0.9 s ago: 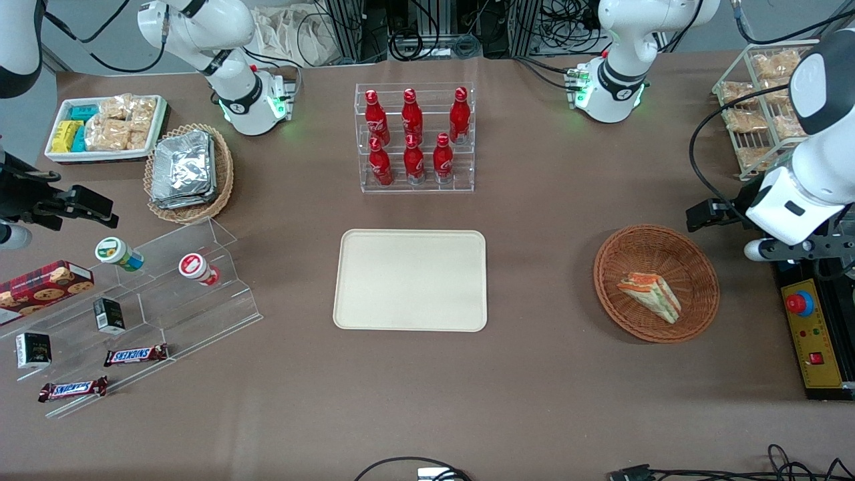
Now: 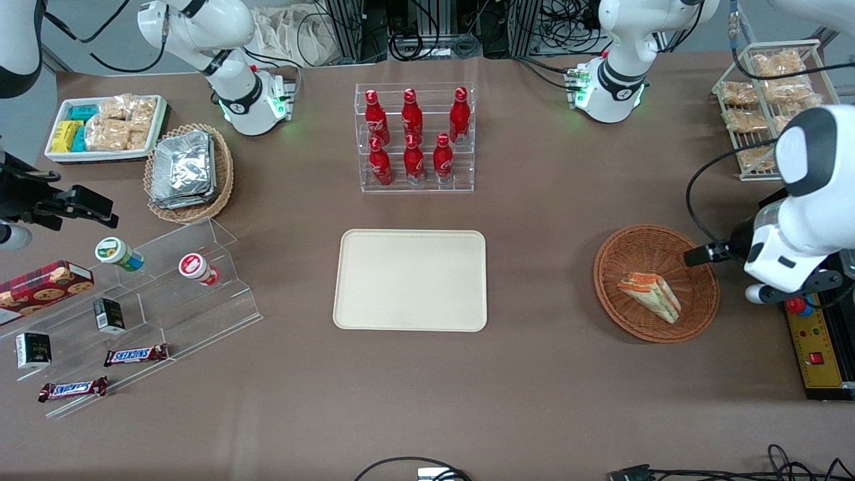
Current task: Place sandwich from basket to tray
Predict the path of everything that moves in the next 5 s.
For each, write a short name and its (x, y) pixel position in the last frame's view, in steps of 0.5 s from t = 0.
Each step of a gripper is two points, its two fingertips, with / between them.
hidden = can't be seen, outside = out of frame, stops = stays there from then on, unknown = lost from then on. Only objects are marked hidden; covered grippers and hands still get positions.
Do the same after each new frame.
wrapped triangular sandwich: (651, 295) (651, 295) (651, 295) (651, 295) (654, 297) (667, 291) (614, 284) (518, 283) (497, 283) (475, 282) (462, 282)
gripper: (689, 261)/(731, 249) (662, 286)/(693, 264) (651, 290)/(678, 268) (643, 296)/(667, 272) (647, 292)/(656, 282) (667, 285)/(674, 280) (602, 267)/(610, 264) (507, 261)/(515, 259) (470, 263)/(477, 263) (459, 268)/(468, 268) (455, 258)/(490, 257)

